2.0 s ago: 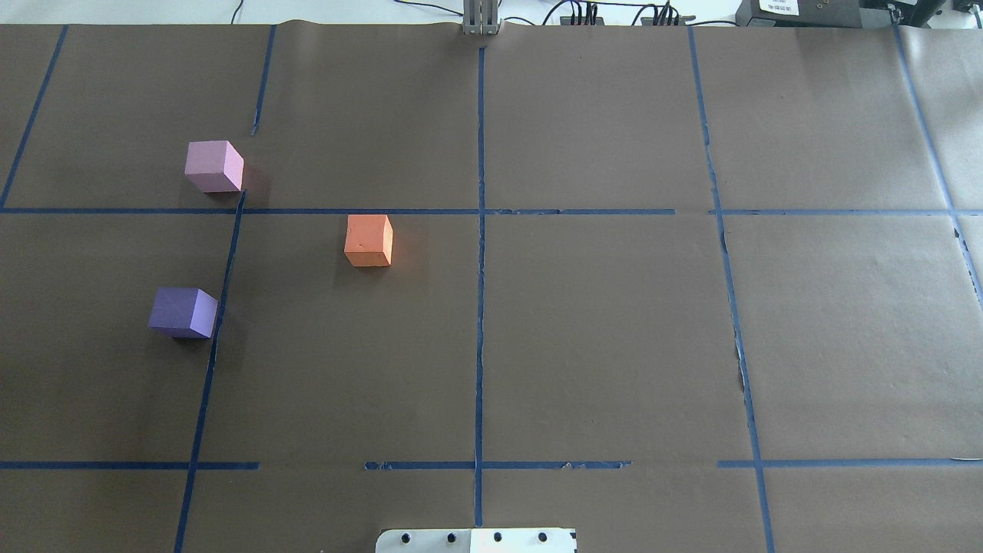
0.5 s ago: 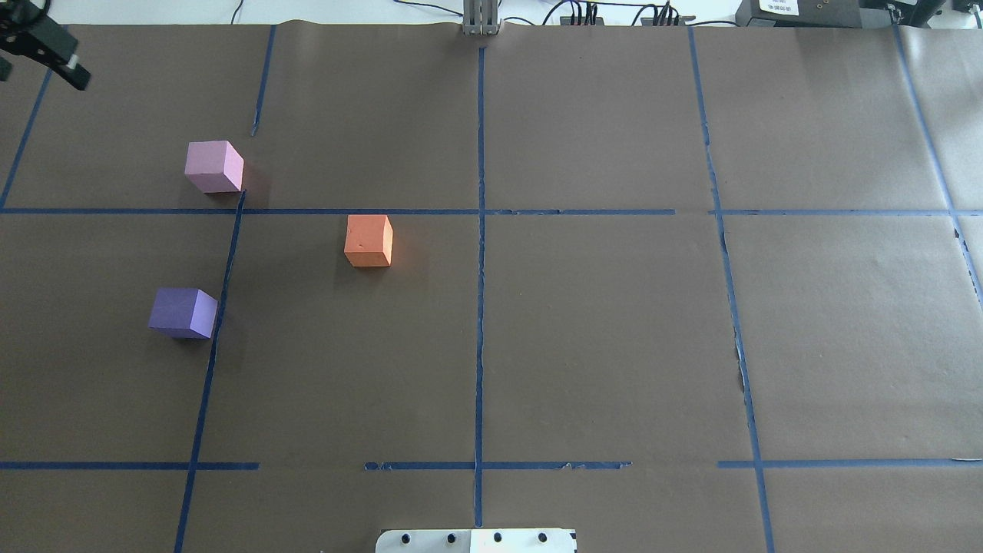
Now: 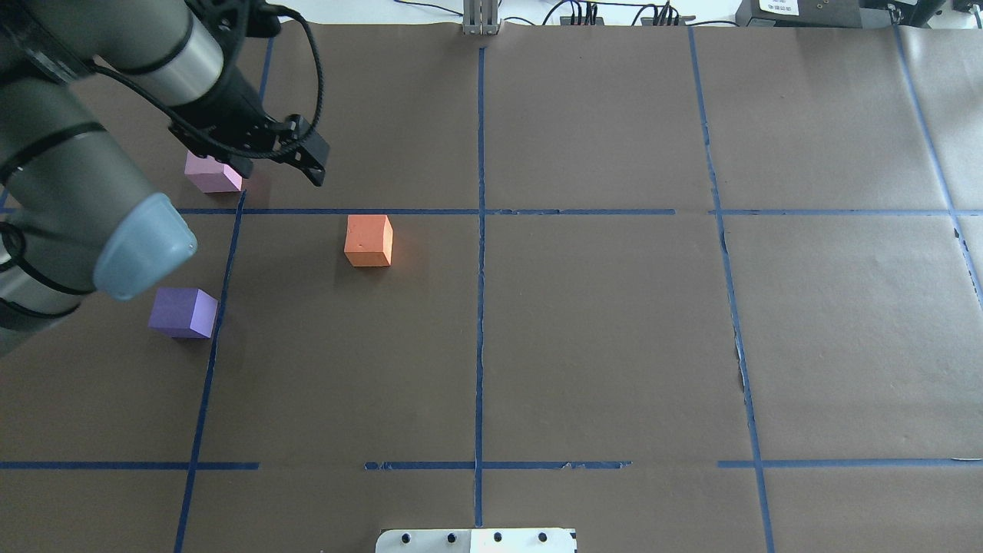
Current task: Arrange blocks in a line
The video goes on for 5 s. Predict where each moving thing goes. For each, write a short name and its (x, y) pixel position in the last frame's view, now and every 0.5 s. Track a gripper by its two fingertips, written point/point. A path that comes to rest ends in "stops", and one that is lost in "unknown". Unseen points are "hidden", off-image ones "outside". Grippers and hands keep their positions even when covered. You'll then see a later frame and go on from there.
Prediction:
orange block: (369, 240) (369, 240) (369, 240) (369, 240) (369, 240) (369, 239) (369, 237) (351, 229) (290, 211) (234, 206) (217, 214)
black robot gripper: (319, 183)/(250, 174) (356, 200)/(290, 192) (388, 215)/(326, 209) (387, 220)/(327, 214) (394, 233)/(333, 226) (403, 247)/(341, 241) (396, 242)/(344, 237) (373, 234)/(328, 229) (312, 216)/(267, 207) (256, 212)/(211, 200) (238, 221)/(194, 209)

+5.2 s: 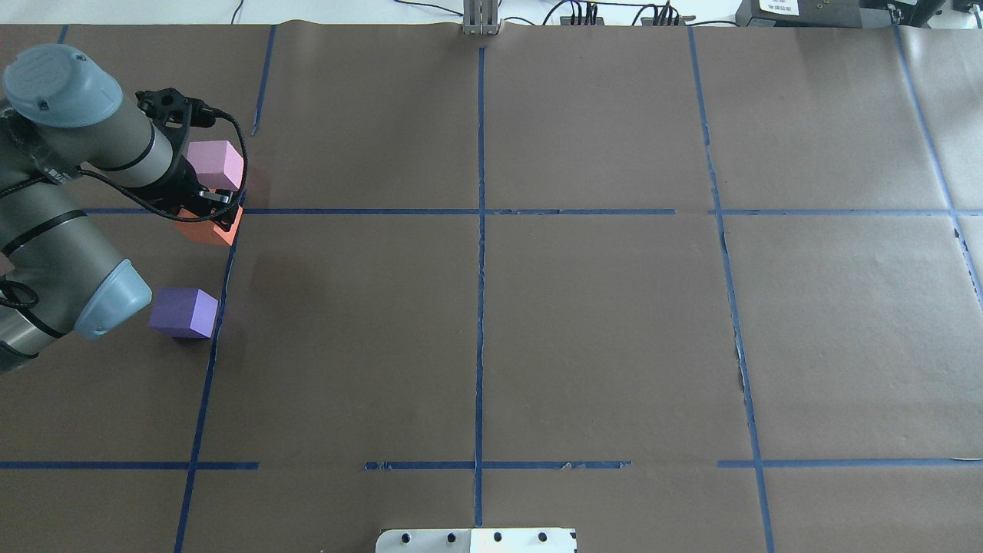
orange block: (210, 218) (202, 222) (198, 226) (194, 230) (193, 233) stops
black robot gripper: (232, 224)/(187, 214) (225, 229)/(179, 219) (221, 232)/(175, 223) (217, 236)/(171, 227) (217, 240)/(170, 230) (222, 242)/(169, 234) (224, 237)/(163, 230) (168, 185)/(104, 174) (120, 141)/(52, 128) outside outside

